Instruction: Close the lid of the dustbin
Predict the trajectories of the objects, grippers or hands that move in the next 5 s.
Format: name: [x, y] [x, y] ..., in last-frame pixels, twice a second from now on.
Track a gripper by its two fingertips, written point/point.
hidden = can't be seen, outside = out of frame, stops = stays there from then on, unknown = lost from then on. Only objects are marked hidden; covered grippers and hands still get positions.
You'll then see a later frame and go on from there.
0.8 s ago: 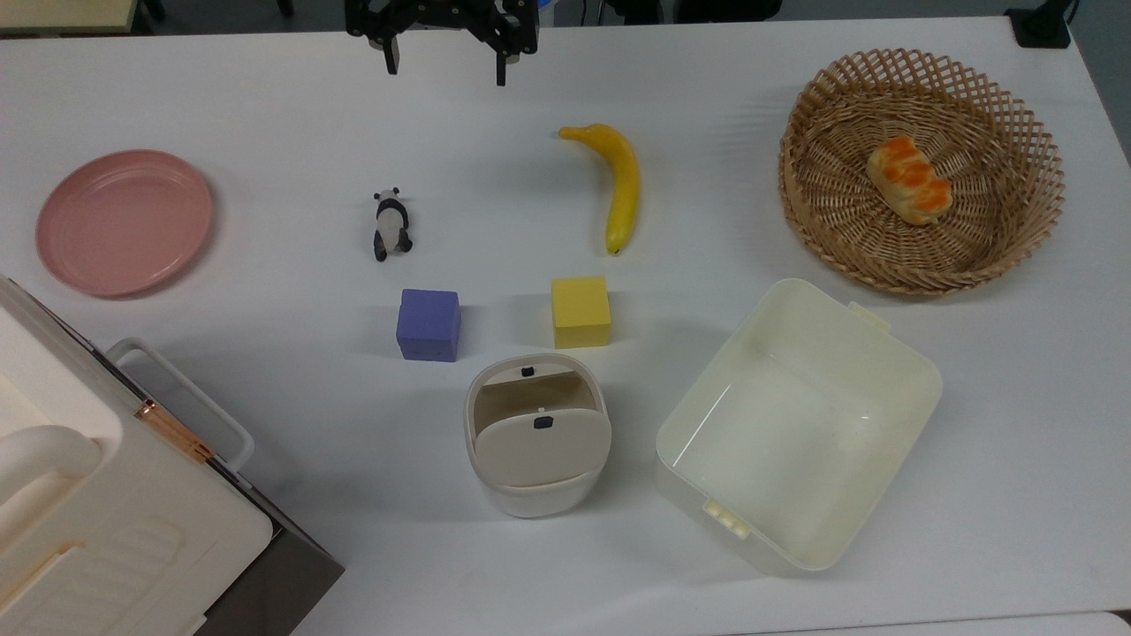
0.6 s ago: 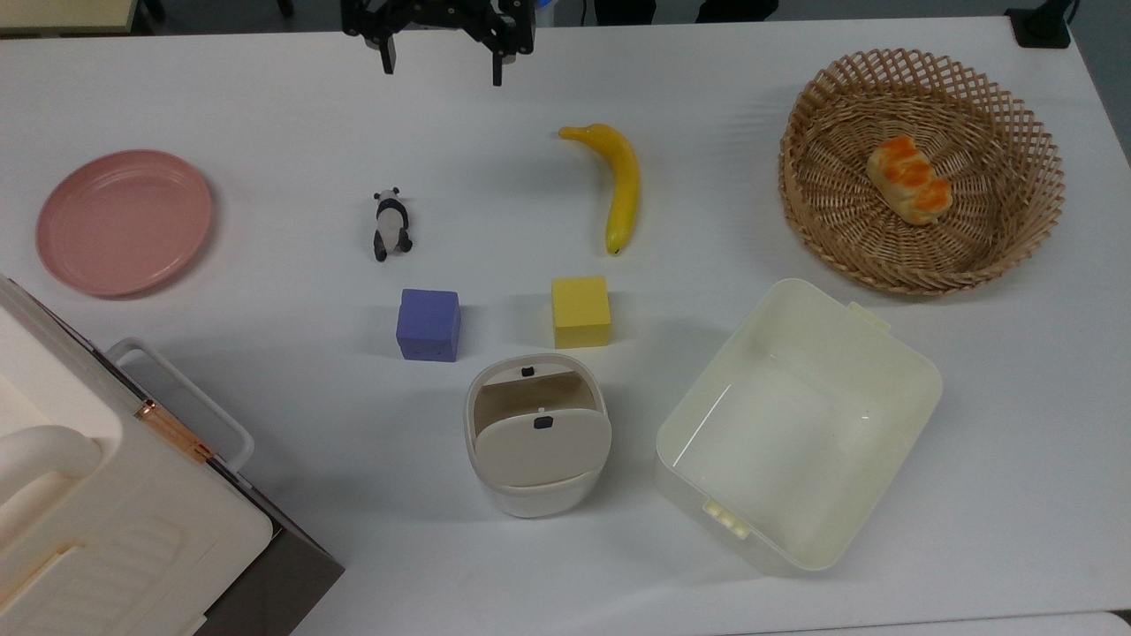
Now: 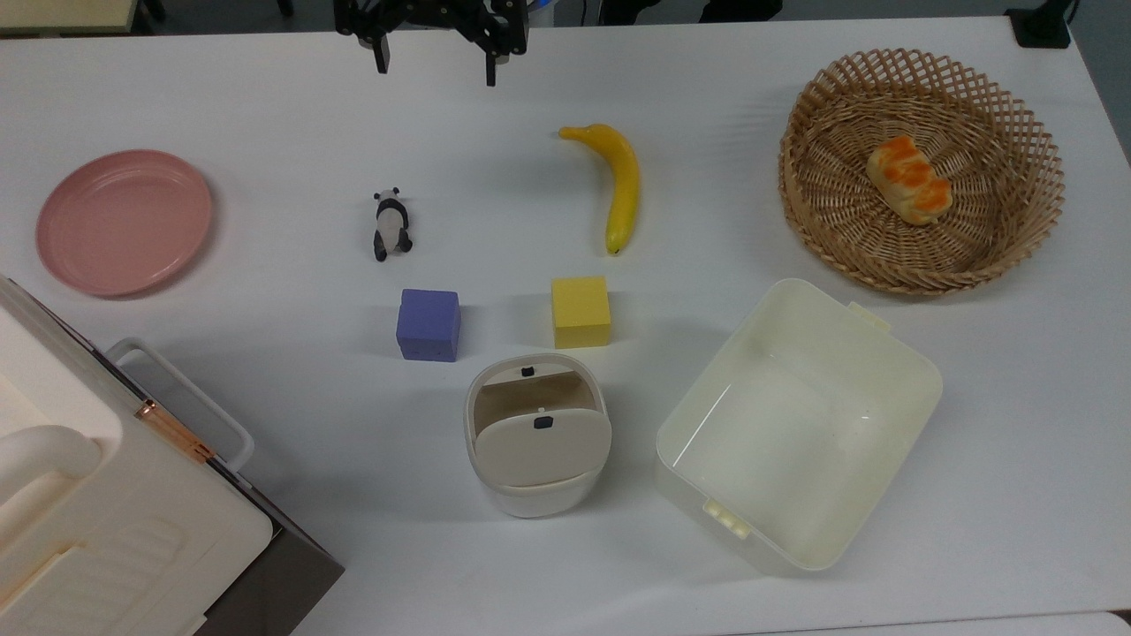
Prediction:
gripper: [393, 71]/[490, 83] [393, 71]/[490, 83] [403, 77]/[481, 86] [443, 89]/[445, 89] [444, 96]/[445, 96] [447, 180]/[448, 180] [458, 283]/[459, 283] [494, 370]/[495, 370] [511, 436]/[512, 436] [521, 438]/[522, 438] [537, 429]/[538, 429]

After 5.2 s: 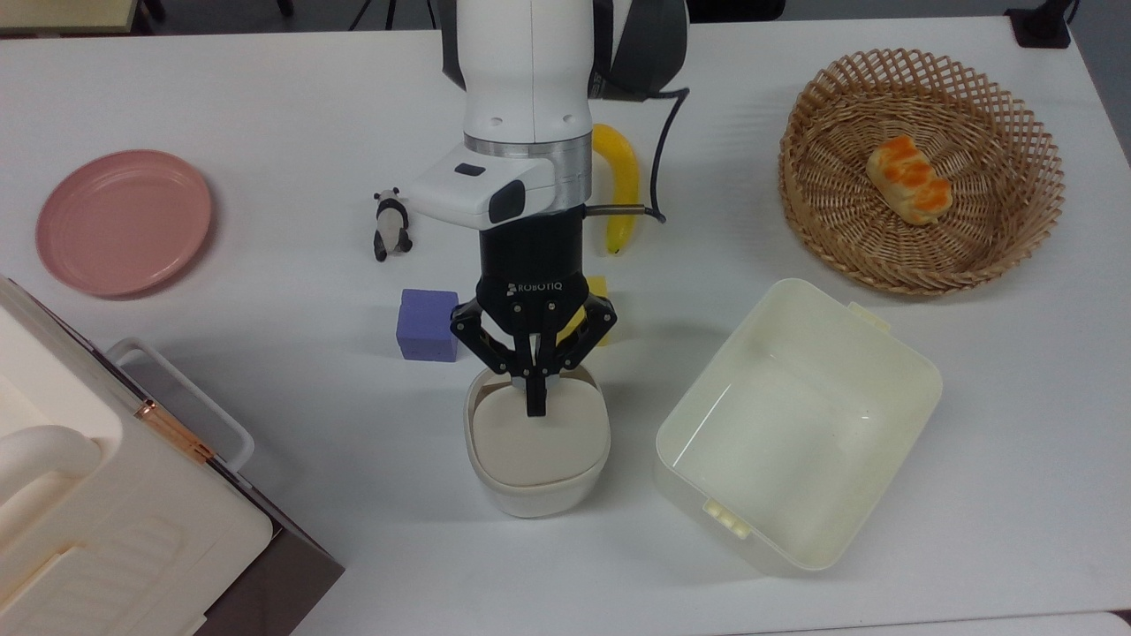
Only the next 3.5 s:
gripper: [535, 416]/[536, 416] [529, 388]/[530, 388] [529, 395]/[530, 395] [527, 387]/[528, 387] [511, 295]/[511, 295] [475, 186]/[475, 185] [435, 103]/[437, 103] [384, 77]/[444, 82]

